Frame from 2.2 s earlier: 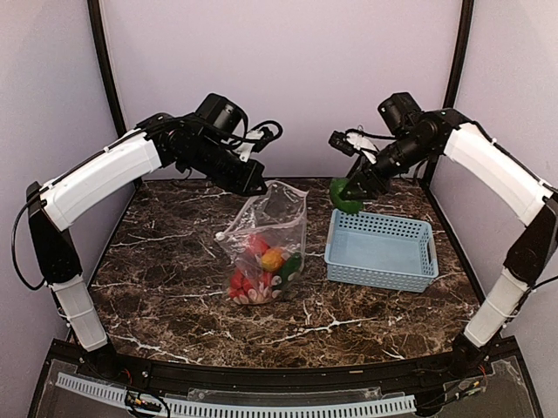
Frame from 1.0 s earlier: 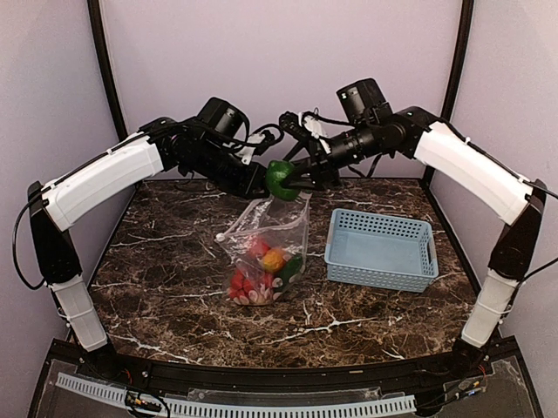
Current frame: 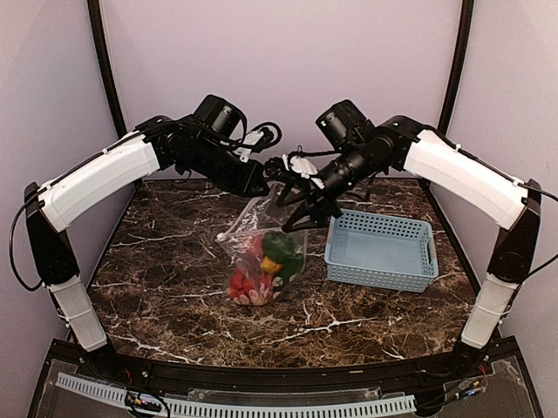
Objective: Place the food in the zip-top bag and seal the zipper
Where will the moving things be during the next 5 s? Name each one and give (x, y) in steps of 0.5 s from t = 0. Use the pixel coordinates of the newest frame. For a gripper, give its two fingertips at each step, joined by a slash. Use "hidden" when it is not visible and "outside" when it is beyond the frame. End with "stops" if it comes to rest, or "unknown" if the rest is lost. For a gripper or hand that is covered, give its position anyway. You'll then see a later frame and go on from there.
green bell pepper: (278, 246) (278, 246) (274, 246) (271, 245) (270, 245) (269, 245) (269, 245) (269, 245) (268, 245) (259, 234) (249, 222)
clear zip-top bag with food: (267, 246) (266, 248) (264, 247) (263, 243) (263, 241) (263, 240) (264, 240) (265, 239) (265, 239) (258, 234) (251, 229)
robot's left gripper: (268, 193)/(268, 193) (269, 194)/(270, 194) (236, 171)/(253, 177) (193, 204)/(204, 213) (212, 215)/(221, 224) (220, 211)/(227, 220) (217, 202)/(224, 210) (231, 208)/(232, 211) (227, 200)/(228, 201) (226, 200)/(226, 200) (225, 186)/(225, 186)
robot's right gripper: (284, 231)/(278, 207) (280, 244)/(277, 232) (272, 226)/(272, 226) (271, 218)/(271, 217) (271, 217)/(271, 216) (270, 218)/(270, 217) (270, 218)/(270, 217) (270, 217)/(270, 216) (269, 215)/(269, 214) (276, 195)/(276, 191) (274, 188)/(276, 162)

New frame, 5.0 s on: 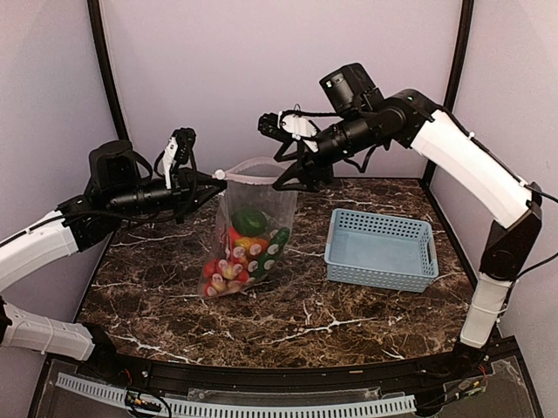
green bell pepper: (248, 221) (254, 228) (267, 235) (267, 236) (266, 237) (267, 238) (267, 238) (269, 238) (276, 238) stops
clear zip-top bag with food: (250, 228) (255, 236) (267, 245) (268, 246) (268, 247) (268, 247) (268, 247) (268, 247) stops
robot's left gripper: (225, 184)/(225, 184) (253, 200)/(254, 201) (252, 202)/(252, 203) (249, 205)/(249, 206) (249, 207)/(249, 207) (246, 209)/(246, 209) (246, 209)/(247, 210) (245, 208)/(245, 208) (237, 206)/(238, 206) (232, 203)/(233, 204) (230, 204)/(230, 204)
robot's right gripper: (274, 188)/(276, 161) (272, 187)/(264, 146) (263, 200)/(256, 176) (246, 209)/(243, 193) (244, 204)/(243, 199) (246, 207)/(245, 200) (245, 205)/(245, 201) (252, 203)/(252, 201) (289, 201)/(288, 199) (324, 199)/(324, 197) (335, 200)/(335, 198)

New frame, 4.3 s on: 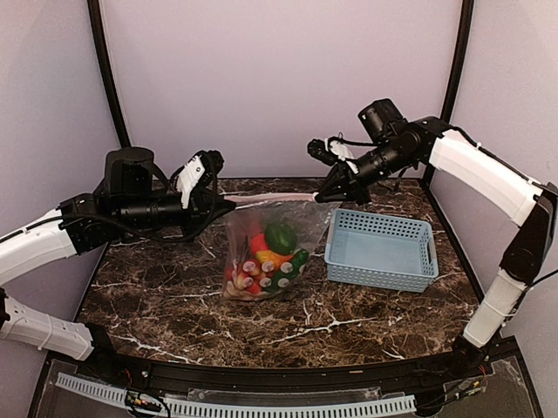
green bell pepper: (280, 238) (280, 238) (280, 239) (277, 207) (273, 183) (269, 241) (266, 278) (266, 278) (260, 268) (258, 259) (266, 257)
clear zip-top bag with food: (271, 244) (271, 244) (271, 244) (267, 211) (264, 185) (263, 236) (262, 269) (262, 269) (263, 259) (265, 250) (266, 248)
robot's left gripper: (233, 204)/(233, 204) (230, 204)/(230, 204) (228, 203)/(228, 203) (225, 171)/(226, 171) (221, 172)/(222, 173) (195, 213)/(200, 221) (262, 275)/(264, 303) (269, 295)/(268, 325) (266, 292)/(266, 299) (261, 245)/(262, 246) (264, 234)/(264, 235)
robot's right gripper: (319, 199)/(319, 197) (335, 200)/(335, 198) (335, 200)/(335, 198) (324, 165)/(324, 163) (320, 180)/(320, 178) (329, 234)/(327, 223) (353, 235)/(352, 225) (354, 235)/(354, 224) (354, 234)/(354, 223) (354, 245)/(348, 222) (330, 224)/(325, 199)

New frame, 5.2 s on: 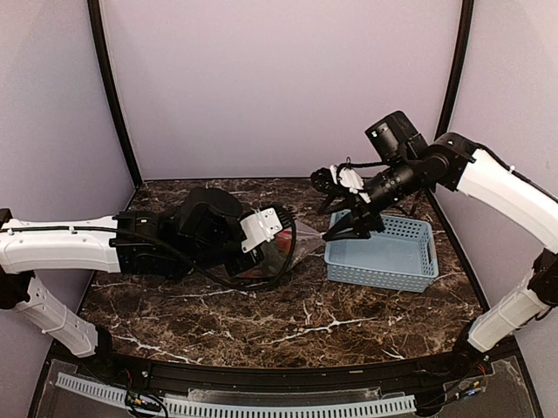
green bell pepper: (266, 257) (266, 255) (265, 252) (264, 250) (262, 249) (261, 248) (257, 245) (254, 245) (255, 248) stops
clear zip-top bag with food: (266, 248) (266, 248) (264, 247) (262, 246) (261, 246) (260, 245) (257, 244) (254, 243) (256, 246) stops
robot's left gripper: (264, 234)/(264, 235) (263, 233)/(263, 234) (262, 232)/(262, 232) (256, 232)/(257, 233) (255, 231)/(255, 232) (253, 231)/(253, 231) (248, 225)/(248, 226) (247, 224)/(247, 224) (280, 192)/(293, 216) (313, 210)/(319, 222) (308, 205)/(313, 216)
robot's right gripper: (324, 238)/(319, 215) (325, 242)/(323, 225) (324, 234)/(323, 232) (323, 232)/(323, 230) (336, 243)/(333, 225) (330, 249)/(328, 233) (318, 233)/(317, 222) (315, 227)/(315, 226) (316, 220)/(316, 219) stops

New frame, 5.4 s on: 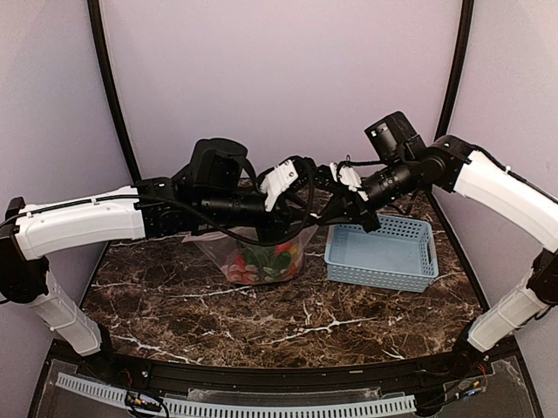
green bell pepper: (256, 252) (257, 252) (259, 253) (269, 253) (280, 253) (299, 289) (319, 327) (319, 327) (319, 323) (317, 307) (314, 276)
clear zip-top bag with food: (256, 249) (257, 249) (260, 249) (270, 249) (281, 248) (295, 279) (310, 313) (310, 313) (310, 310) (310, 294) (313, 272)
robot's left gripper: (310, 210)/(315, 221) (311, 215)/(312, 220) (303, 217)/(305, 220) (245, 228)/(246, 231) (220, 239)/(222, 243) (206, 233)/(218, 257) (260, 306)/(260, 335) (285, 361)/(280, 381) (292, 360)/(290, 373) (300, 323)/(300, 324) (304, 261)/(304, 262)
robot's right gripper: (317, 223)/(317, 223) (317, 223)/(317, 223) (321, 219)/(321, 219) (345, 211)/(345, 211) (350, 212)/(350, 212) (365, 224)/(364, 213) (369, 244)/(368, 235) (374, 244)/(372, 233) (374, 244)/(372, 233) (370, 236)/(368, 225) (350, 251)/(341, 236)

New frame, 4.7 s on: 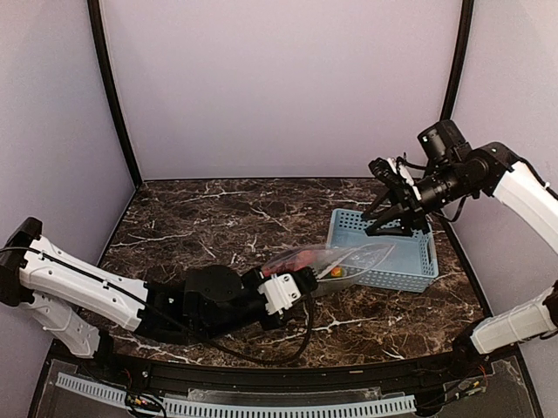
green bell pepper: (312, 278) (316, 275) (314, 271) (309, 268) (308, 267) (307, 267) (306, 267) (306, 267) (304, 266) (289, 262) (274, 266)
clear zip-top bag with food: (316, 273) (312, 272) (310, 268) (309, 264) (308, 262) (308, 263) (307, 262) (307, 262) (306, 262) (292, 258) (280, 261)
robot's left gripper: (306, 281)/(307, 282) (302, 257)/(303, 258) (301, 251)/(301, 252) (297, 247)/(297, 248) (295, 248)/(296, 248) (289, 238)/(294, 244) (291, 241)/(292, 242) (291, 241)/(292, 241) (290, 240)/(290, 240) (248, 226)/(249, 227) (222, 226)/(222, 226)
robot's right gripper: (367, 233)/(363, 219) (342, 249)/(334, 232) (314, 253)/(307, 233) (307, 251)/(302, 234) (300, 243)/(298, 237) (299, 241)/(298, 238) (298, 241)/(296, 237) (295, 245)/(293, 237) (294, 241)/(293, 238) (325, 225)/(325, 223) (360, 231)/(359, 220)

